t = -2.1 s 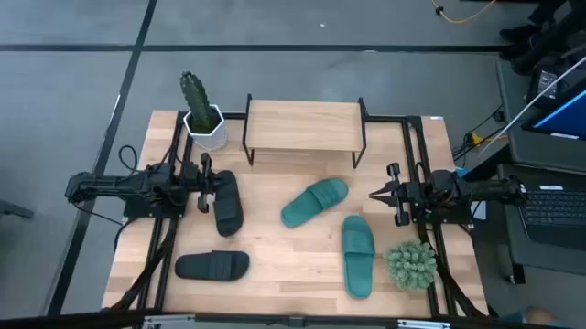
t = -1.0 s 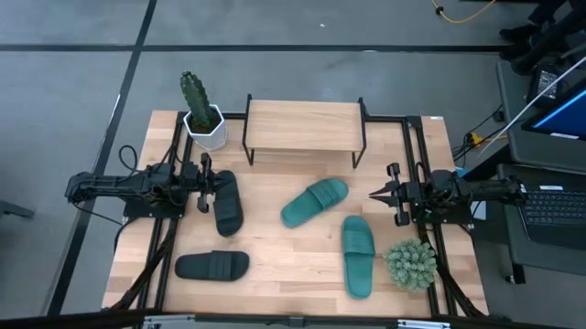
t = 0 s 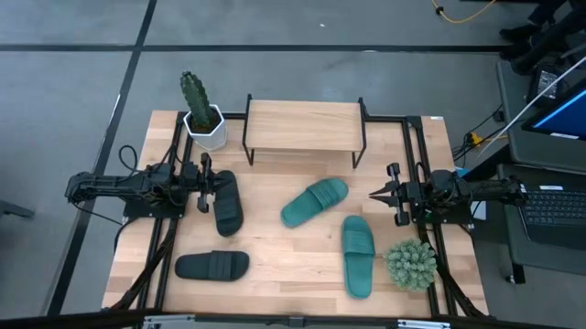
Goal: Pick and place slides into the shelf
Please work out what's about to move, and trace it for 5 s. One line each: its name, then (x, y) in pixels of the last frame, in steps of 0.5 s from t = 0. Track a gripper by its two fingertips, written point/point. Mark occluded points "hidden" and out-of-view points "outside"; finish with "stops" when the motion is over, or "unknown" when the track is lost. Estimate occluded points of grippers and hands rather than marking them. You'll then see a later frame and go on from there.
robot's left gripper: (234, 181)/(234, 181) (234, 181)/(234, 181) (234, 181)/(234, 181) (234, 181)/(234, 181) (234, 181)/(234, 181) (234, 180)/(234, 180) (234, 180)/(234, 180) (235, 183)/(235, 183) (234, 179)/(234, 179) (237, 172)/(237, 172) (243, 158)/(243, 158)
robot's right gripper: (370, 197)/(370, 195) (370, 197)/(370, 195) (370, 197)/(369, 195) (370, 196)/(369, 194) (370, 196)/(369, 194) (370, 196)/(369, 194) (370, 196)/(369, 194) (370, 196)/(370, 194) (370, 184)/(370, 182) (370, 181)/(370, 180) (379, 171)/(379, 170)

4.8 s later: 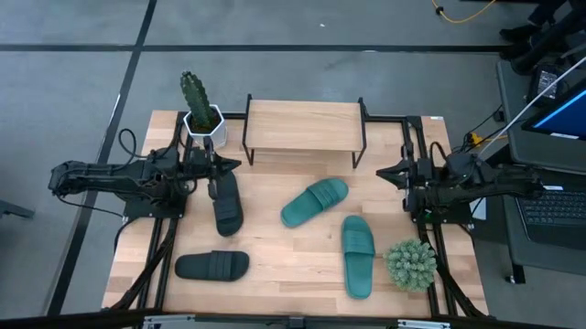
robot's left gripper: (242, 162)/(242, 162) (242, 167)/(242, 167) (242, 173)/(242, 173) (241, 180)/(241, 180) stops
robot's right gripper: (375, 174)/(375, 172) (375, 175)/(375, 173) (355, 187)/(355, 186) (355, 196)/(355, 196) (350, 200)/(350, 200) (359, 212)/(360, 212) (364, 235)/(364, 234) (366, 249)/(366, 249) (362, 256)/(362, 255) (358, 253)/(361, 249) (358, 253)/(361, 249)

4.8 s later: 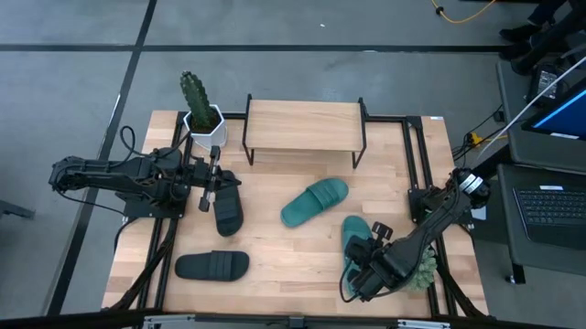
robot's left gripper: (242, 183)/(242, 183) (242, 183)/(242, 183) (242, 184)/(242, 184) (242, 185)/(242, 185) (253, 192)/(253, 192) (264, 195)/(264, 195) stops
robot's right gripper: (358, 253)/(361, 249) (359, 254)/(361, 249) (359, 256)/(361, 250) (357, 260)/(362, 246) (357, 259)/(362, 244) (352, 251)/(357, 237) (325, 225)/(333, 213) (317, 211)/(324, 200) (322, 205)/(329, 195) (325, 203)/(329, 197) (327, 200)/(327, 200)

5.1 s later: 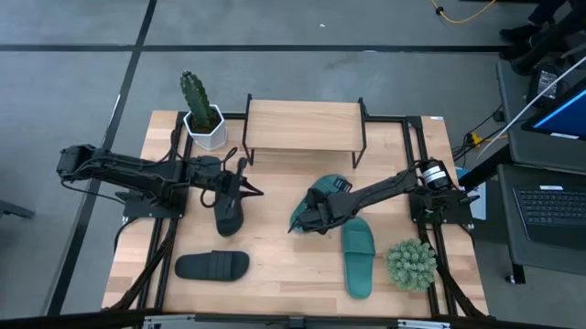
teal slide sandal: (320, 203) (319, 210) (315, 210) (307, 202) (297, 184) (285, 162) (278, 135) (276, 122) (272, 120) stops
robot's left gripper: (263, 194)/(263, 194) (258, 185)/(258, 185) (254, 183)/(254, 183) (254, 183)/(254, 183) (254, 181)/(254, 181) (248, 176)/(248, 176) (240, 170)/(240, 170) (239, 165)/(239, 165) stops
robot's right gripper: (327, 201)/(327, 201) (325, 200)/(325, 200) (321, 199)/(322, 198) (313, 192)/(313, 191) (305, 170)/(305, 170) (291, 149)/(291, 148) (284, 120)/(284, 119) (281, 110)/(282, 110) (279, 110)/(279, 109) stops

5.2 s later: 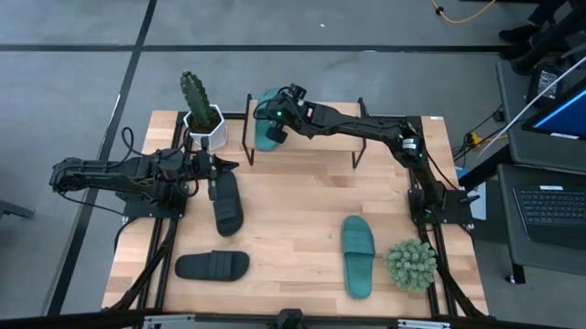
robot's right gripper: (277, 107)/(277, 107) (273, 108)/(273, 108) (272, 107)/(273, 106) (270, 104)/(270, 103) (270, 106)/(270, 105) (269, 105)/(269, 105) (266, 109)/(268, 106) (263, 111)/(264, 108) (261, 114)/(264, 108) (261, 115)/(267, 104) (288, 132)/(291, 121)

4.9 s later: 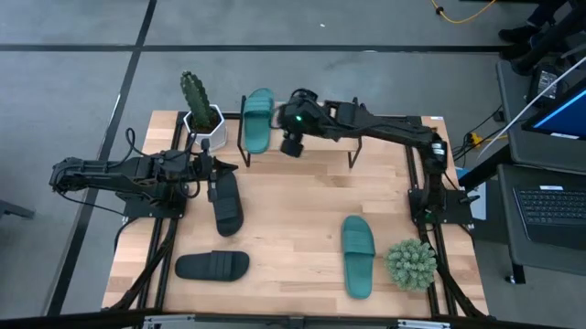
robot's right gripper: (281, 127)/(285, 115) (301, 165)/(303, 156) (317, 194)/(319, 184) (336, 219)/(338, 210) (351, 254)/(353, 244) (350, 263)/(353, 253) (350, 263)/(353, 255) (352, 261)/(355, 252) (352, 262)/(355, 253) (354, 257)/(357, 249) (354, 257)/(357, 248)

